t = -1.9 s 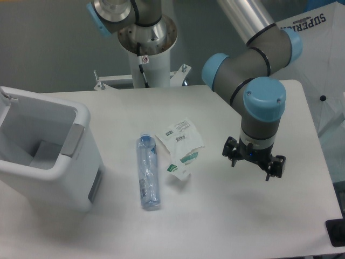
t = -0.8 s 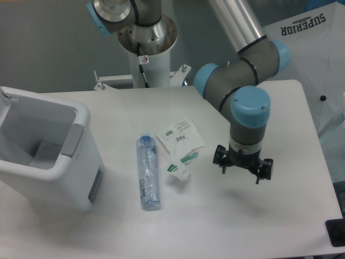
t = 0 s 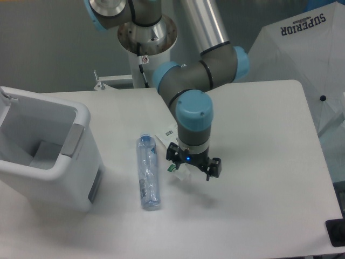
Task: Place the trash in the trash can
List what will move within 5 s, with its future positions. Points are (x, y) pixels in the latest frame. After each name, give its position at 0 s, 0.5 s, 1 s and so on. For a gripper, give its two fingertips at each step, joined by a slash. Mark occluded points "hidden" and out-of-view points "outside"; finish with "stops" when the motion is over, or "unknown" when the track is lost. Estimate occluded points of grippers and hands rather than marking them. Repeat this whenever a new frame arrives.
white plastic wrapper: (181, 146) (181, 146) (181, 146) (188, 149) (206, 154) (227, 160) (241, 172) (241, 183) (197, 193) (114, 167) (42, 138)
gripper: (207, 177)/(179, 167) (193, 177)/(165, 167) (192, 178)/(165, 169) (189, 175)/(182, 173) (191, 174)/(191, 174) (207, 177)/(207, 177) (231, 185)/(231, 185) (226, 191)/(226, 191) (179, 188)/(179, 188) (90, 152)/(90, 152) (5, 117)/(5, 117)

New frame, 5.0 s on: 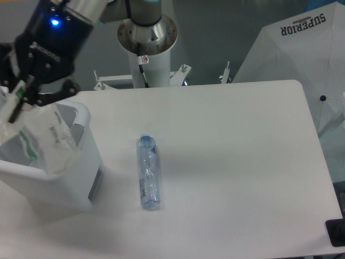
white plastic wrapper: (42, 138) (19, 128) (20, 135) (32, 150) (30, 159) stops
gripper: (5, 117)/(5, 117) outside outside (2, 129)/outside (45, 146)/outside (136, 178)/(92, 165) (179, 201)/(142, 197) (198, 207)/(164, 211) (193, 200)/(160, 202) (190, 195)/(157, 194) (177, 195)/(146, 193)

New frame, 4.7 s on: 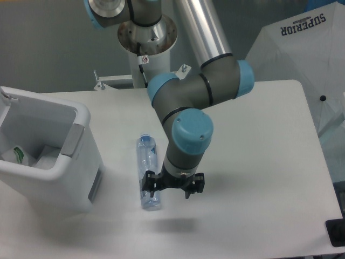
clear plastic bottle: (148, 172) (148, 172) (148, 172) (148, 172) (149, 173) (150, 173) (151, 179) (149, 188) (145, 188) (129, 166) (98, 134)
gripper: (186, 195)/(153, 194) (168, 191)/(138, 188) (159, 191)/(129, 188) (160, 192)/(131, 189) (158, 194)/(129, 191) (155, 196)/(135, 194) (155, 199)/(135, 197) (159, 203)/(138, 201) (156, 200)/(133, 197) (142, 177)/(113, 170) (109, 141)/(76, 129)

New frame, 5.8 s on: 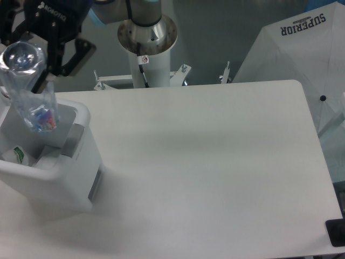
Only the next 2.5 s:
clear plastic bottle: (30, 89) (20, 103) (30, 127) (34, 135) stops
gripper: (36, 91)/(2, 71) (12, 106)/outside (22, 120)/outside (29, 121)/outside (117, 137)/(77, 115) (210, 156)/(174, 142)

